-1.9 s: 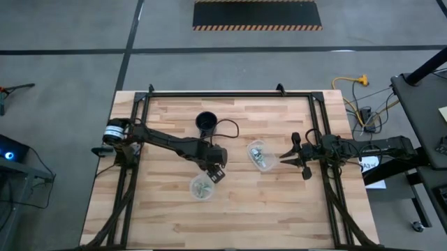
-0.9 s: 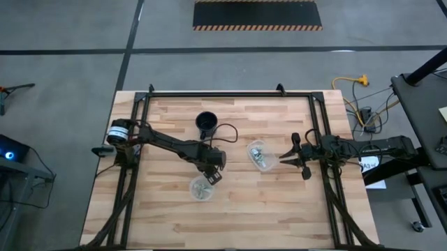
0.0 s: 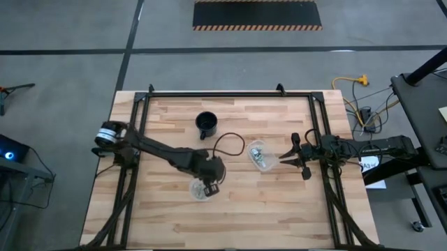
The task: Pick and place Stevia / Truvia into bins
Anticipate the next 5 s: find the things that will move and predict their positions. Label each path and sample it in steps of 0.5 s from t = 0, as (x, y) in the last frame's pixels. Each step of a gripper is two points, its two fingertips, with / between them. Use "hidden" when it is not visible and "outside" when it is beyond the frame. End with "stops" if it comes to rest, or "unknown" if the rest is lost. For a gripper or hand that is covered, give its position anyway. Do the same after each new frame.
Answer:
robot's left gripper: (216, 176)/(216, 176) (211, 188)/(211, 188) (210, 188)/(211, 192) (212, 187)/(212, 193) (223, 178)/(222, 183) (196, 148)/(195, 154) (184, 148)/(184, 154) (169, 143)/(168, 149) (170, 141)/(170, 147) (176, 147)/(176, 153) (178, 149)/(178, 154)

